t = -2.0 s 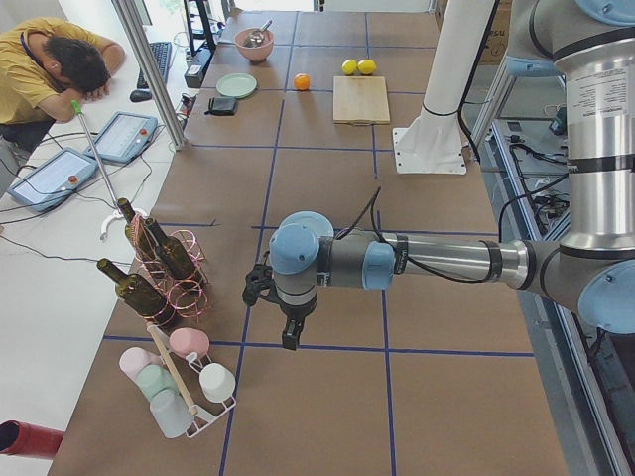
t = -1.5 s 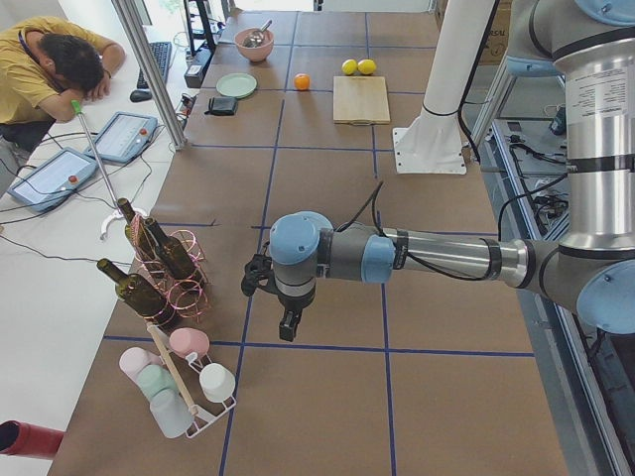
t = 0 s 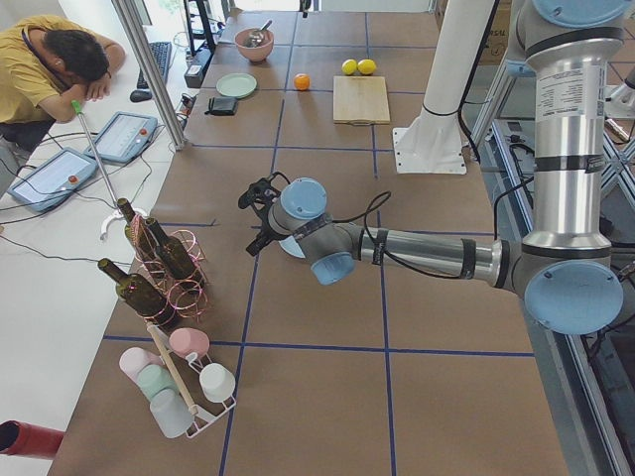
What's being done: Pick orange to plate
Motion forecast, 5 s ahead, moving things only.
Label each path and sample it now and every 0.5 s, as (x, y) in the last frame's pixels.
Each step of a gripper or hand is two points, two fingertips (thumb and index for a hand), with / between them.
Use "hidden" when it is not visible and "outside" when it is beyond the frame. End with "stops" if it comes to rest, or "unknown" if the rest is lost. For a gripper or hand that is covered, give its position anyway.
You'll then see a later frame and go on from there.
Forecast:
light blue plate: (306, 235) (306, 235) (306, 235) (305, 235) (305, 235) (294, 210) (290, 186) (294, 164) (298, 146) stops
hand on the left: (78, 87)/(84, 87) (78, 87)/(84, 87) (78, 87)/(84, 85) (77, 85)/(83, 82) (76, 83)/(82, 79) (74, 74)/(81, 69) (73, 70)/(81, 64) (73, 71)/(81, 67) (74, 72)/(82, 69) (76, 72)/(85, 72) (77, 73)/(86, 72)
robot's left gripper: (255, 248)/(278, 226) (281, 253)/(292, 231) (293, 263)/(296, 248) (297, 264)/(299, 253) (299, 259)/(300, 257) (296, 239)/(296, 238) (276, 190)/(276, 189) (288, 163)/(288, 162) (302, 161)/(302, 161) (306, 164)/(305, 156) (296, 170)/(301, 152)

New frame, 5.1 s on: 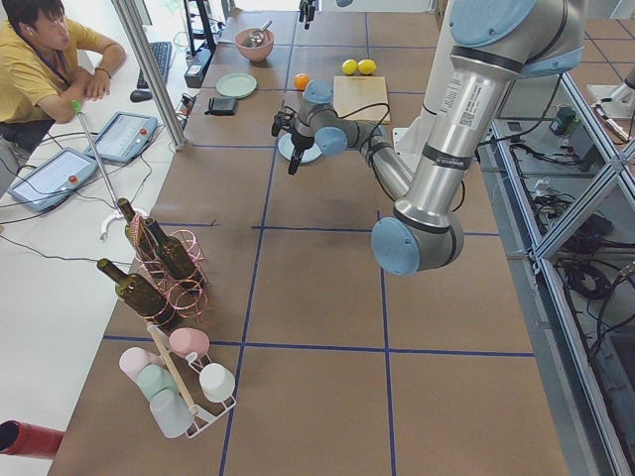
orange: (302, 81) (302, 81) (302, 81) (302, 81) (302, 81) (302, 81) (301, 85) (299, 94) (297, 102) (296, 124) (297, 139)
hand on the left: (77, 73)/(86, 72) (78, 73)/(87, 71) (79, 72)/(88, 69) (79, 72)/(88, 68) (79, 77)/(87, 75) (79, 82)/(86, 81) stops
robot's left gripper: (291, 174)/(297, 156) (252, 229)/(269, 209) (261, 315)/(278, 286) (292, 347)/(303, 313) stops
robot's right gripper: (310, 38)/(305, 32) (309, 46)/(303, 40) (307, 51)/(301, 44) (308, 70)/(303, 60) (305, 86)/(301, 75) (305, 92)/(301, 80) (307, 96)/(303, 83) (306, 98)/(302, 87) (299, 110)/(297, 100) (297, 139)/(298, 127) (298, 153)/(300, 140)

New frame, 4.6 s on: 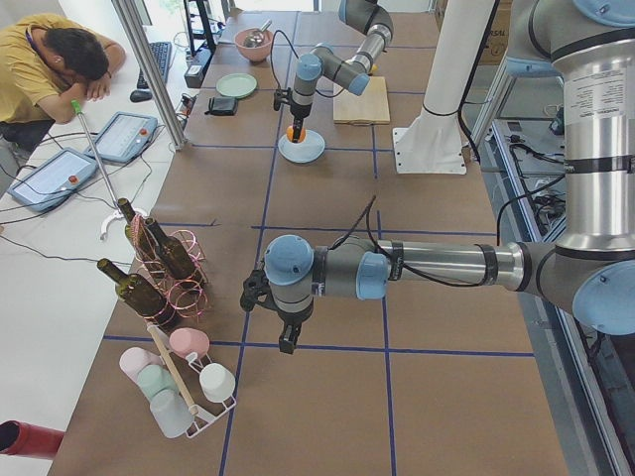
robot's right gripper: (297, 146)/(298, 134) (299, 154)/(300, 141) (300, 154)/(302, 140) (285, 132)/(287, 118) (280, 65)/(276, 54) (294, 27)/(289, 17) (317, 21)/(315, 12) (329, 20)/(328, 12) stops

